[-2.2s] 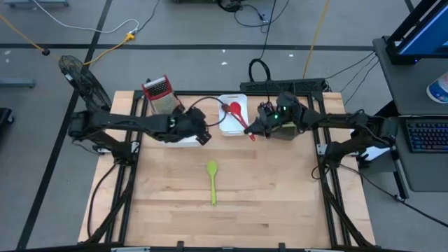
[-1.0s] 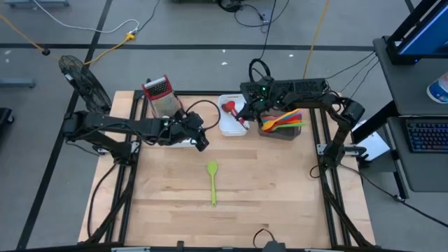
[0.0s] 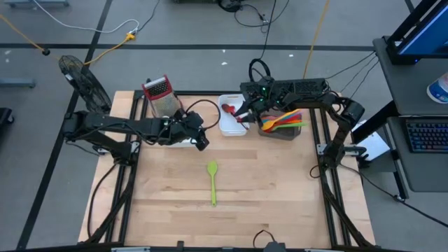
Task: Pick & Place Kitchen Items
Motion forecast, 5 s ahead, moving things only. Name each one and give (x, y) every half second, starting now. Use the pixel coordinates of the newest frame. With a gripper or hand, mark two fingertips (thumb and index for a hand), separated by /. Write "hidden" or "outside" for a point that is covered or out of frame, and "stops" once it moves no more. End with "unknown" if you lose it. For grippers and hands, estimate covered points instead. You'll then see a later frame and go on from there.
robot's left gripper: (203, 120)/(208, 127) (203, 121)/(208, 128) (205, 127)/(210, 134) (209, 136)/(213, 142) (216, 152)/(220, 157) (217, 176)/(224, 179) (215, 186)/(223, 186) (214, 186)/(222, 186) (211, 184)/(219, 182) (211, 180)/(219, 179) (211, 175)/(215, 174)
robot's right gripper: (233, 116)/(236, 121) (234, 119)/(238, 125) (235, 118)/(237, 122) (244, 120)/(244, 120) (263, 120)/(263, 120) (275, 117)/(275, 117) (275, 116)/(275, 116) (282, 116)/(282, 116) stops

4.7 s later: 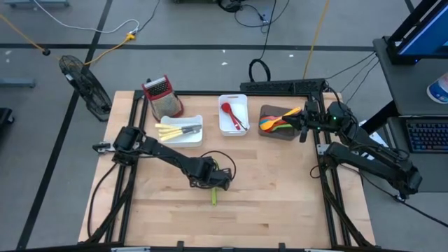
lime green spoon: (214, 181) (214, 180) (214, 176) (233, 156) (241, 125) (239, 117) (238, 117) (237, 115) (239, 113) stops
robot's left gripper: (211, 176)/(219, 176) (213, 174)/(214, 174) (216, 173)/(217, 173) (235, 154)/(235, 154) (246, 119)/(246, 119) (238, 111)/(239, 110) (239, 114)/(240, 114) (238, 112)/(238, 112) (235, 110)/(237, 107) (234, 110)/(238, 104) (243, 103)/(248, 100)

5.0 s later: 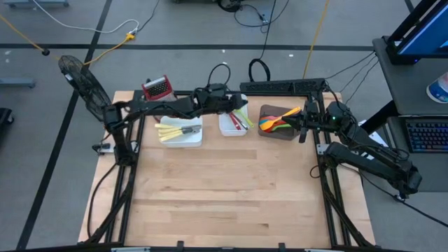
robot's left gripper: (243, 103)/(248, 100) (238, 117)/(243, 122) (235, 125)/(239, 131) (236, 128)/(238, 135) (233, 132)/(236, 139) (227, 135)/(230, 143) (225, 143)/(227, 150) (210, 143)/(212, 150) (192, 139)/(192, 146) (184, 142)/(184, 150) (184, 146)/(183, 154)

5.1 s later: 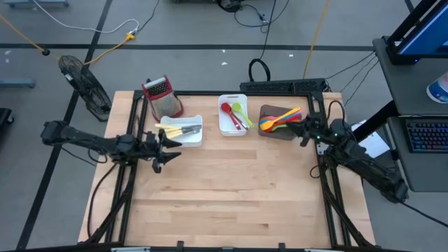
blue-gloved hand: outside outside outside outside outside outside outside outside outside (422, 190)/(404, 191) (411, 176)/(398, 181)

